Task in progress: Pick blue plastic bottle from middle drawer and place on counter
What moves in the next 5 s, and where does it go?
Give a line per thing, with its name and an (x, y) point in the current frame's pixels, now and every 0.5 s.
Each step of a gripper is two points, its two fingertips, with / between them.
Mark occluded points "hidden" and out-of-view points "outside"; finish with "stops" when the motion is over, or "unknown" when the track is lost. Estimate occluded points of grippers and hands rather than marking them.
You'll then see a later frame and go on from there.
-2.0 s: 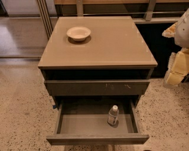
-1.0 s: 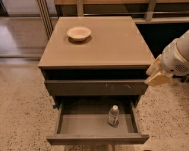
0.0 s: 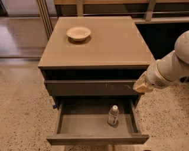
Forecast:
robot gripper with yellow fingers: (134, 86)/(133, 88) (135, 97)/(134, 99) (134, 108)/(133, 110) (130, 115)/(130, 117) (128, 117)/(127, 119) (126, 118)/(125, 120) (123, 118)/(123, 120) (123, 111)/(119, 128) (123, 107)/(117, 131) (119, 105)/(113, 129) (115, 102)/(110, 126)

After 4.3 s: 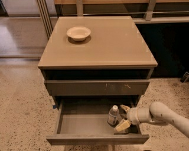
clear plastic bottle with blue label: (113, 116) (113, 116) (113, 116) (113, 116) (113, 117) (112, 110) (108, 97) (107, 76) (108, 67) (111, 50) (113, 43)
robot gripper with yellow fingers: (121, 106)/(115, 130) (117, 103)/(111, 127) (114, 105)/(109, 123) (112, 108)/(109, 119) (112, 108)/(109, 119) (111, 101)/(108, 112) (107, 87)/(104, 98) (105, 65)/(100, 76) (106, 55)/(101, 66) (110, 38)/(104, 47) (113, 31)/(107, 40)

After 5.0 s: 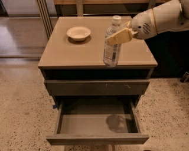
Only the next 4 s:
clear plastic bottle with blue label: (113, 43) (110, 39) (106, 35) (106, 37) (105, 39) (105, 41) stops
robot gripper with yellow fingers: (113, 31)/(107, 40) (109, 27)/(103, 36) (105, 24)/(100, 33) (105, 27)/(100, 36) (105, 29)/(100, 38) (104, 30)/(99, 39) (104, 31)/(99, 40) (105, 30)/(100, 41) (108, 28)/(102, 45)

